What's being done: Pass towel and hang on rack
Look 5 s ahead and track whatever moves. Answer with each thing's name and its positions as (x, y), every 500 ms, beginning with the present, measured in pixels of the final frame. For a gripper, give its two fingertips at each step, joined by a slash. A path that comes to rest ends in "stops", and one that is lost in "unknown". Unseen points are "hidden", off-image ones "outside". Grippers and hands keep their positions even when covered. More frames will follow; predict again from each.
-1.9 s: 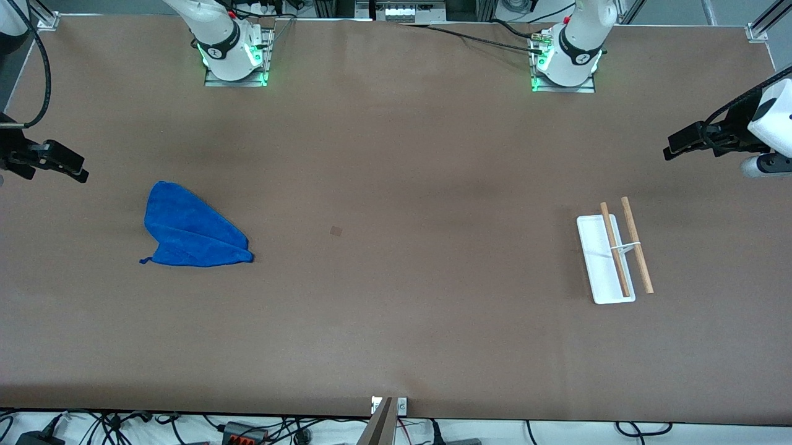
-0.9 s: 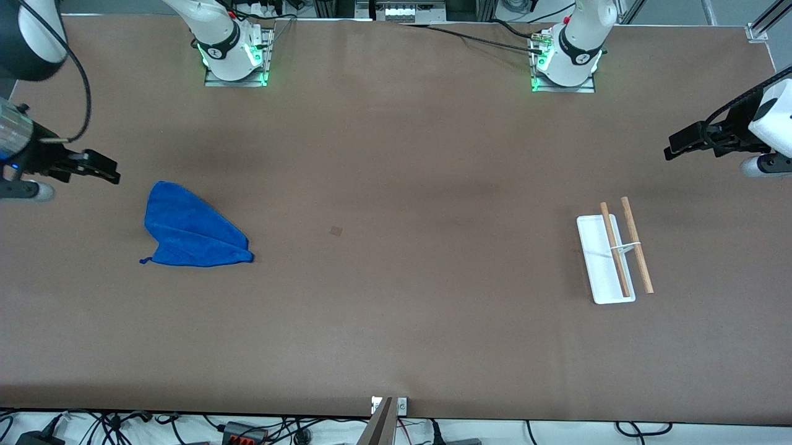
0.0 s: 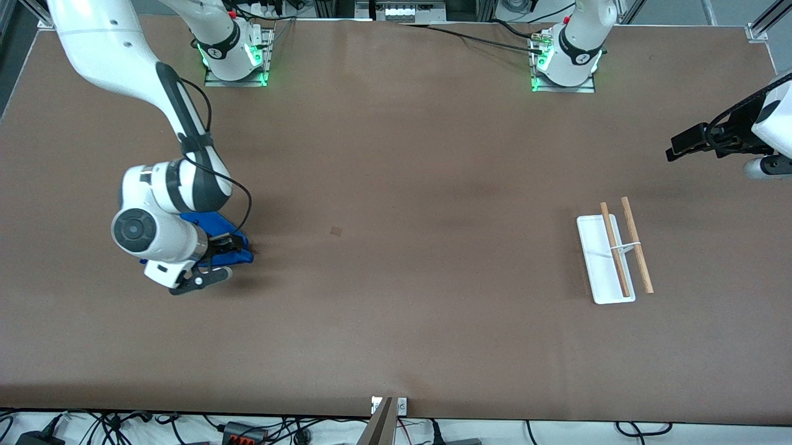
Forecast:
blue towel: (192, 230) (192, 230) (192, 230) (192, 230) (193, 230) (212, 234) (332, 269) (393, 251) (448, 245) (472, 227) (458, 236)
robot's left gripper: (669, 156)/(714, 154) (669, 157)/(714, 154) (669, 157)/(714, 155) (669, 157)/(714, 155) (669, 157)/(714, 155) (669, 157)/(714, 155) (669, 158)/(713, 155) (657, 166)/(698, 168) (638, 173)/(673, 189) (594, 184)/(601, 220) (540, 192)/(534, 228)
robot's right gripper: (201, 259)/(235, 249) (223, 268)/(254, 253) (232, 269)/(260, 252) (239, 262)/(256, 251) (243, 257)/(248, 254) (248, 268)/(249, 268) (328, 253)/(328, 252) (396, 230)/(397, 229) (460, 215)/(461, 214) (482, 206)/(483, 205) (484, 204)/(485, 204)

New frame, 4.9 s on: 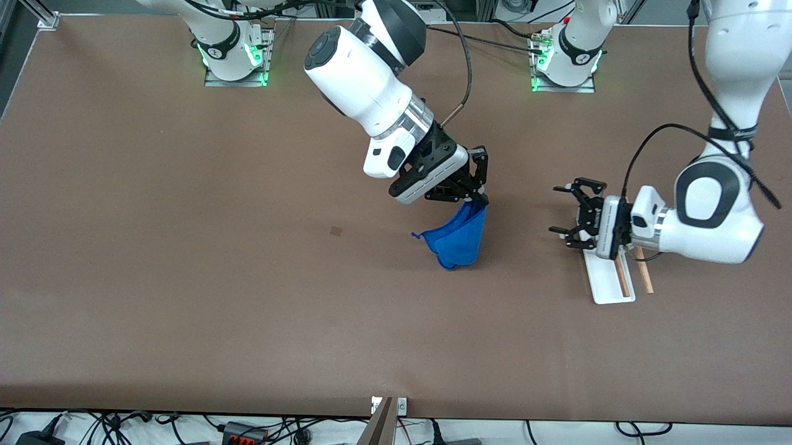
blue towel: (455, 239) (467, 226) (465, 230) (463, 233) (461, 236) (459, 240) (470, 243) (517, 246) (564, 249) (593, 246) (607, 244)
robot's left gripper: (553, 190)/(548, 226) (508, 198)/(499, 233) (494, 205)/(488, 239) (477, 213)/(473, 247) (459, 221)/(457, 242) (461, 240)/(461, 241) (480, 247)/(480, 248) (535, 245)/(535, 246) (608, 238)/(609, 239) (630, 230)/(630, 230) (655, 227)/(656, 227)
robot's right gripper: (484, 204)/(485, 204) (484, 205)/(485, 205) (484, 206)/(485, 205) (484, 206)/(485, 205) (484, 206)/(485, 205) (484, 206)/(485, 205) (442, 215)/(468, 200) (293, 214)/(338, 206) (203, 228)/(250, 231) (110, 237)/(157, 247) (43, 215)/(90, 224)

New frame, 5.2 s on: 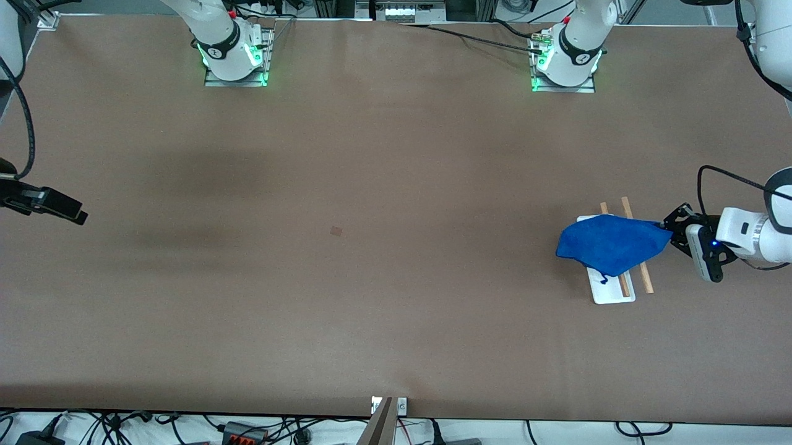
robot's left gripper: (652, 228)/(652, 228) (655, 234)/(655, 234) (651, 236)/(652, 237) (657, 227)/(663, 247) (665, 217)/(673, 249) (697, 196)/(708, 228) (730, 162)/(750, 189) (687, 146)/(719, 165) (685, 145)/(719, 161) (687, 149)/(729, 160) (694, 123)/(744, 120)
robot's right gripper: (33, 210)/(82, 219) (14, 195)/(63, 202) (28, 195)/(79, 200) (48, 177)/(95, 182) (49, 177)/(97, 181) (50, 176)/(98, 180) (54, 176)/(103, 179) stops

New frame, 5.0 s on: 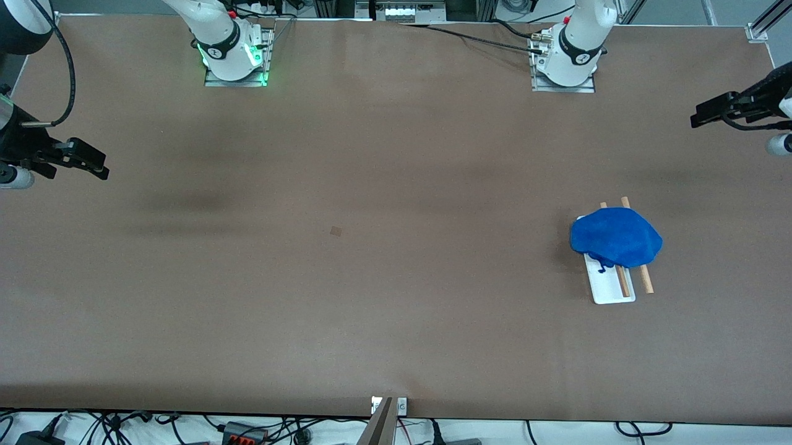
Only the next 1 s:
robot's left gripper: (694, 123)/(744, 119) (693, 130)/(743, 125) (677, 129)/(726, 127)

